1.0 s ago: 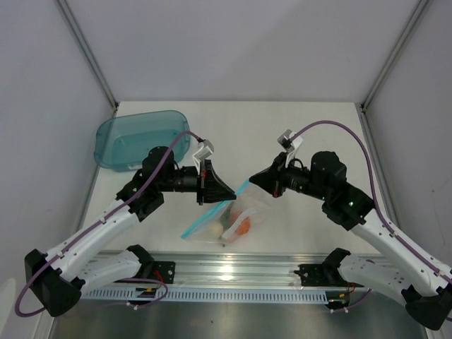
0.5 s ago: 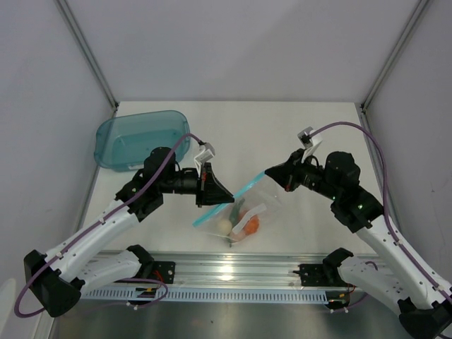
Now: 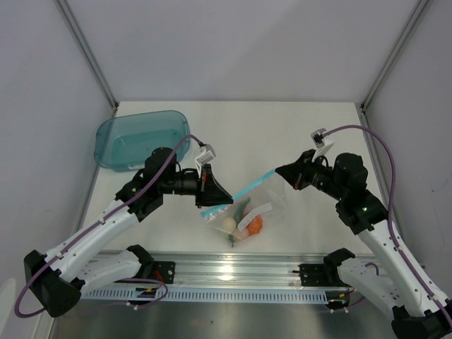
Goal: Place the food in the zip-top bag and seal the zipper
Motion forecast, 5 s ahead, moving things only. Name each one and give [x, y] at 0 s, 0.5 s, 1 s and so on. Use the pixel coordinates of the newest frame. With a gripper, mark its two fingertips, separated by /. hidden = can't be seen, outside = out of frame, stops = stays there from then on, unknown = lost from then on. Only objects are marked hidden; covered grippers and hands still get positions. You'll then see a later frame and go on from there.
clear zip-top bag with blue zipper and food inside: [247, 209] [252, 207] [247, 212] [241, 217] [237, 222] [242, 220] [247, 219] [251, 220] [255, 220] [260, 206] [267, 187]
robot's left gripper: [233, 200]/[233, 200] [230, 200]/[230, 200] [227, 203]/[227, 203] [227, 207]/[227, 207] [226, 211]/[226, 211] [226, 211]/[226, 211] [225, 212]/[225, 212] [225, 208]/[225, 208] [224, 204]/[224, 204] [214, 187]/[225, 203] [196, 179]/[213, 193]
robot's right gripper: [277, 168]/[277, 168] [288, 167]/[288, 167] [285, 169]/[287, 168] [255, 180]/[258, 170] [233, 200]/[232, 189] [229, 211]/[228, 204] [227, 210]/[227, 210] [230, 205]/[230, 205] [238, 195]/[238, 195] [240, 189]/[240, 189] [262, 152]/[262, 152]

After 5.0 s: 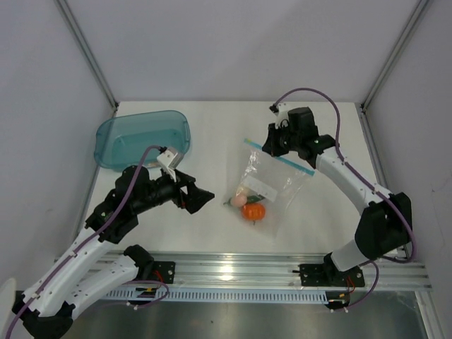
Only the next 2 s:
clear zip-top bag with blue zipper and food inside: [268, 185] [275, 172] [279, 170] stops
robot's left gripper: [196, 180]/[214, 193] [198, 189]/[214, 202] [200, 191]/[215, 204] [200, 199]/[215, 209] [205, 209]/[215, 217]
robot's right gripper: [263, 149]/[263, 149] [285, 144]/[285, 144] [278, 138]/[297, 140] [269, 162]/[294, 164] [277, 194]/[301, 198]

